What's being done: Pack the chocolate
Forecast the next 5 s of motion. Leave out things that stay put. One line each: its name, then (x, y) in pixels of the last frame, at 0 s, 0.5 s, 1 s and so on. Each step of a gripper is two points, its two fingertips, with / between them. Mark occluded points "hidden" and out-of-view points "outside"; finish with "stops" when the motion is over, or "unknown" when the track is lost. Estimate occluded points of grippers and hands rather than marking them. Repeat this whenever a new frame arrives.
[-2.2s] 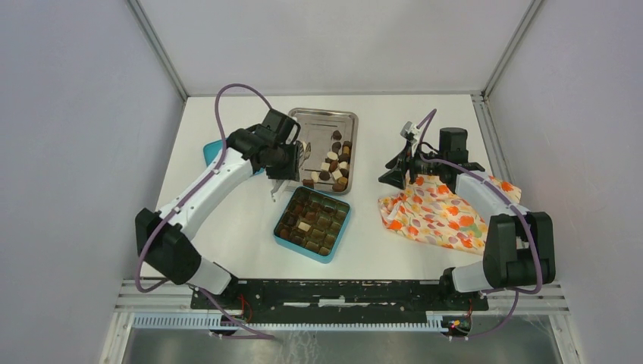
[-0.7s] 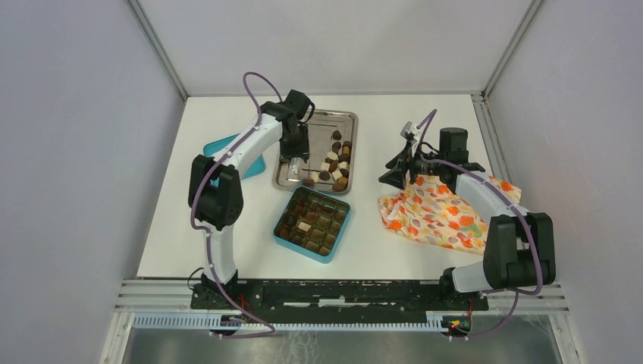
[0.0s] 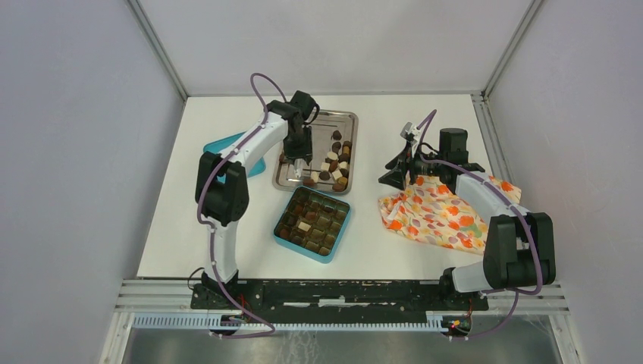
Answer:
metal tongs: (298, 156) (298, 156) (298, 155) (297, 154) (298, 155) (299, 165) (302, 179) (305, 192) (309, 206) (308, 216) (304, 219)
robot's left gripper: (297, 165)/(308, 164) (298, 163)/(307, 163) (298, 164)/(306, 163) (297, 161)/(306, 161) (295, 161)/(304, 161) (300, 170)/(309, 171) (305, 183)/(313, 184) (305, 198)/(313, 201) (307, 211)/(316, 215) (304, 221)/(312, 225) (302, 223)/(310, 227)

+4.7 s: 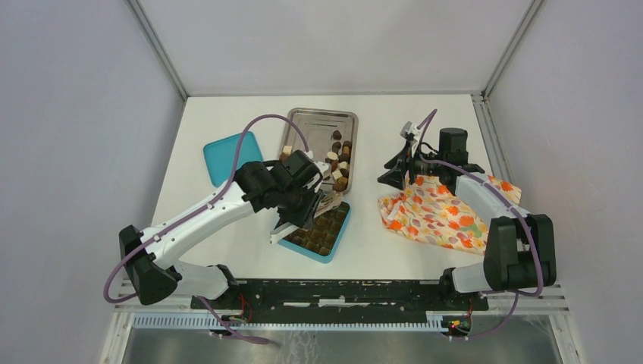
metal tongs: (306, 218) (302, 220) (298, 223) (297, 225) (296, 227) (296, 227) (296, 226) (301, 214) (309, 192) (316, 170) (315, 169)
robot's left gripper: (303, 223)/(311, 227) (299, 225)/(307, 229) (294, 228)/(302, 233) (293, 231)/(301, 235) (291, 232)/(299, 236) (291, 232)/(299, 236) (290, 232)/(299, 237) (294, 217)/(302, 221) (301, 185)/(310, 188) (309, 179)/(319, 182) (306, 179)/(316, 183)

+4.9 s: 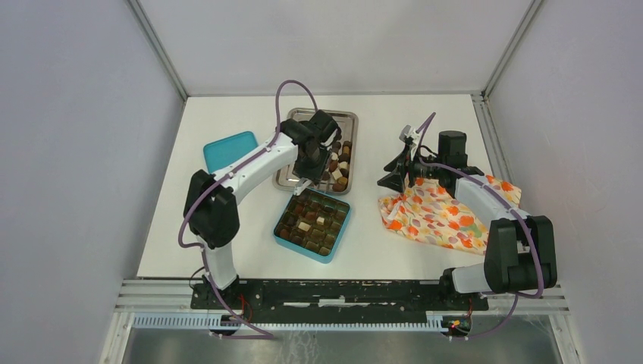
metal tongs: (315, 169) (315, 171) (315, 167) (314, 166) (314, 165) (305, 168) (298, 196) (292, 224) (290, 236) stops
robot's left gripper: (306, 180)/(316, 183) (306, 181)/(316, 185) (304, 179)/(314, 183) (304, 181)/(315, 184) (305, 179)/(313, 182) (301, 178)/(310, 180) (292, 209)/(301, 212) (289, 236)/(297, 239) (286, 248)/(295, 251) stops

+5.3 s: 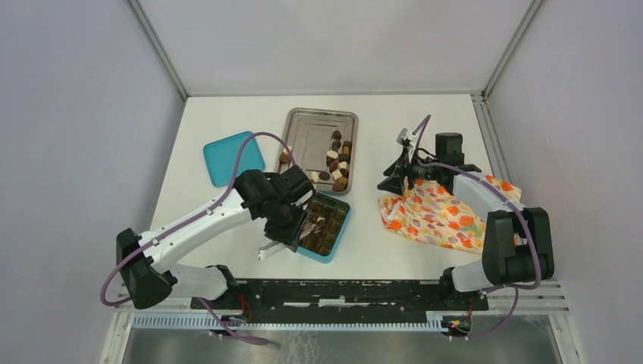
metal tongs: (290, 238) (290, 237) (304, 199) (320, 169) (313, 162) stops
robot's left gripper: (286, 245)/(295, 249) (286, 243)/(296, 248) (300, 205)/(311, 207) (311, 178)/(321, 183) stops

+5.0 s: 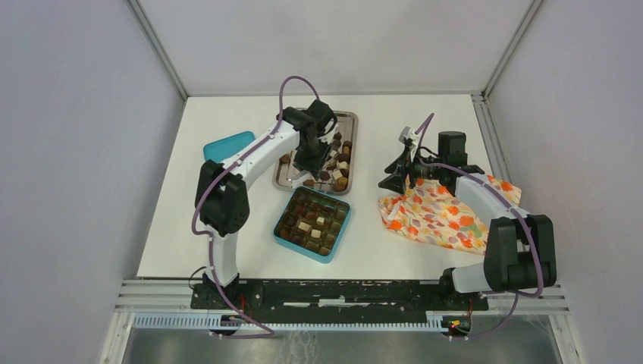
metal tongs: (314, 166) (316, 164) (316, 163) (318, 167) (316, 171) (304, 177) (295, 194) (290, 222) (284, 237) (280, 251) (287, 247)
robot's left gripper: (308, 175)/(317, 179) (308, 177)/(317, 181) (308, 175)/(317, 179) (309, 178)/(318, 182) (311, 177)/(319, 181) (310, 169)/(318, 173) (292, 202)/(301, 205) (293, 229)/(301, 232) (283, 243)/(291, 246) (276, 258)/(286, 261) (286, 254)/(296, 257)

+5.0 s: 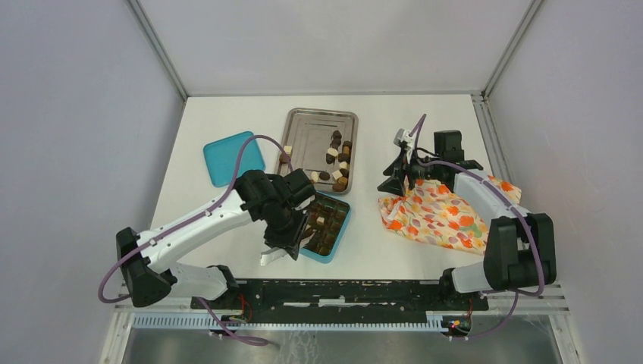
metal tongs: (287, 247) (290, 248) (290, 248) (290, 248) (291, 248) (298, 237) (305, 191) (308, 159) (313, 151) (318, 143) (321, 138)
robot's left gripper: (286, 254)/(296, 257) (285, 257)/(295, 261) (284, 257)/(294, 261) (285, 256)/(294, 260) (284, 256)/(295, 260) (290, 246)/(301, 250) (305, 189)/(314, 190) (311, 162)/(319, 164) (313, 156)/(321, 158) (320, 139)/(329, 140) (320, 144)/(330, 145)
robot's right gripper: (378, 187)/(383, 173) (379, 188)/(384, 173) (379, 188)/(384, 173) (379, 188)/(384, 173) (379, 188)/(384, 173) (379, 188)/(384, 173) (381, 189)/(387, 173) (398, 180)/(406, 164) stops

